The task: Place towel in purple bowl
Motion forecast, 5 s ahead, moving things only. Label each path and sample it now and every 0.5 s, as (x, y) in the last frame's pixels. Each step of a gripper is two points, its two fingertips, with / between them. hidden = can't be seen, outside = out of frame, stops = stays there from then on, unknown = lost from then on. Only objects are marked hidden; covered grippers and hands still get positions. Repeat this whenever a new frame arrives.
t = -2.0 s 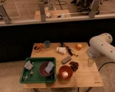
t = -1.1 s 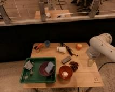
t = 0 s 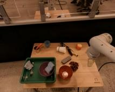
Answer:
robot's right gripper: (88, 67)/(85, 54) (88, 67)/(85, 54) (88, 66)/(84, 53) (79, 61)/(70, 50) (77, 61)/(69, 50) (77, 61)/(69, 50) (71, 55)/(61, 46) (60, 51)/(49, 44) (48, 52)/(35, 46) (47, 52)/(34, 46) (44, 53)/(31, 49)

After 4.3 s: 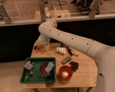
robot's right gripper: (47, 52)/(34, 46) (46, 52)/(33, 47) (38, 54)/(25, 51) (37, 54)/(24, 52) (37, 56)/(25, 56) (37, 57)/(26, 58) (35, 57)/(25, 60) (35, 57)/(25, 60) (34, 57)/(23, 60) (34, 61)/(23, 64) (34, 61)/(23, 64)

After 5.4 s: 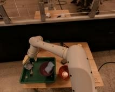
crumpled white towel: (29, 65) (29, 65) (29, 65) (29, 65) (29, 65) (30, 66) (31, 66) (31, 63) (34, 59) (38, 60) (43, 65)
robot's right gripper: (34, 62)/(23, 65) (34, 63)/(23, 65) (35, 63)/(23, 66) (35, 64)/(23, 66) (36, 64)/(23, 66) (33, 66)/(26, 67) (30, 66)/(29, 66) (30, 64)/(29, 64) (33, 58)/(32, 58) (39, 57)/(38, 57) (43, 64)/(42, 65)

